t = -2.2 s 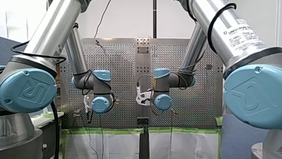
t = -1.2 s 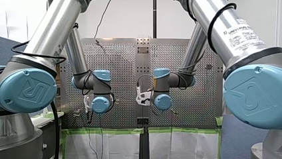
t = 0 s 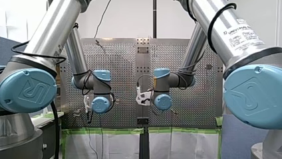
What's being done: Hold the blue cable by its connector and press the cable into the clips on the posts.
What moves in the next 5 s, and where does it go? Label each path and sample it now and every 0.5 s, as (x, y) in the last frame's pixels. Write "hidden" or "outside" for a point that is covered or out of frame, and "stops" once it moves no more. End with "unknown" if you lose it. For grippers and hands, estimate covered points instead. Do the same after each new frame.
blue cable: (101, 124) (101, 124) (101, 124) (101, 124) (101, 124) (101, 124) (100, 126) (99, 130) (98, 127) (98, 119) (100, 111)
robot's left gripper: (111, 97) (111, 97) (111, 97) (111, 97) (111, 97) (111, 97) (114, 101) (112, 113) (113, 107) (109, 96) (110, 81)
robot's right gripper: (150, 94) (150, 94) (150, 94) (150, 94) (150, 94) (150, 94) (146, 96) (145, 106) (143, 98) (138, 80) (138, 60)

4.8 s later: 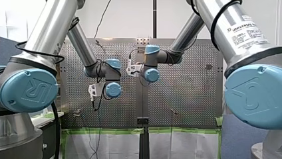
blue cable: (99, 114) (101, 105) (94, 99) (86, 95) (84, 90) (83, 87) (82, 87) (80, 88) (79, 88) stops
robot's left gripper: (110, 87) (108, 72) (102, 63) (91, 55) (88, 42) (88, 37) (89, 41) (89, 41) (88, 44) (86, 42) (86, 45)
robot's right gripper: (138, 68) (140, 56) (136, 57) (129, 49) (127, 44) (127, 40) (127, 38) (127, 38) (128, 38) (129, 41) (129, 45)

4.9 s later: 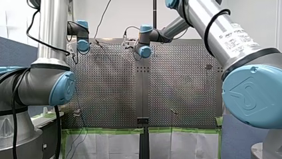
blue cable: (77, 89) (78, 89) (79, 90) (81, 90) (83, 90) (84, 90) (85, 89) (87, 89) stops
robot's left gripper: (86, 44) (88, 47) (89, 47) (86, 50) (87, 52) (88, 47) (91, 40) (93, 39) (92, 44) (93, 39) (93, 37)

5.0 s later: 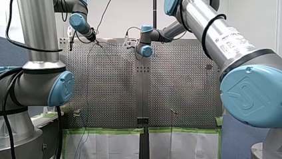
robot's left gripper: (93, 37) (94, 37) (100, 38) (105, 44) (103, 47) (105, 42) (105, 43) (106, 47) (106, 45) (108, 45) (108, 46)
robot's right gripper: (130, 44) (130, 45) (130, 45) (131, 45) (131, 46) (131, 46) (131, 46) (131, 47) (131, 47) (131, 47) (134, 53)

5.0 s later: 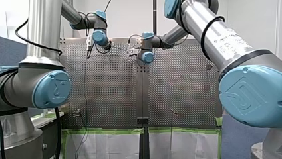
blue cable: (85, 87) (85, 84) (85, 80) (85, 78) (87, 75) (89, 74) (93, 75) (99, 77) (106, 80) (111, 83) (115, 84)
robot's left gripper: (108, 46) (112, 55) (114, 68) (118, 76) (119, 84) (121, 89) (126, 98) (134, 105) (146, 112) (150, 119) (153, 121)
robot's right gripper: (134, 53) (133, 62) (138, 71) (140, 78) (144, 84) (148, 97) (157, 107) (167, 112) (179, 118) (187, 121) (189, 115)

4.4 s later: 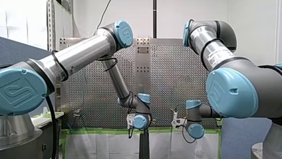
blue cable: (110, 83) (114, 84) (118, 86) (122, 87) stops
robot's left gripper: (149, 117) (152, 122) (157, 117) (162, 122) (166, 116) (166, 109) (164, 114) (163, 113) (163, 112) (160, 118) (162, 111)
robot's right gripper: (186, 122) (189, 116) (195, 115) (201, 117) (202, 117) (205, 115) (204, 114) (203, 112) (201, 111) (201, 108) (201, 106)

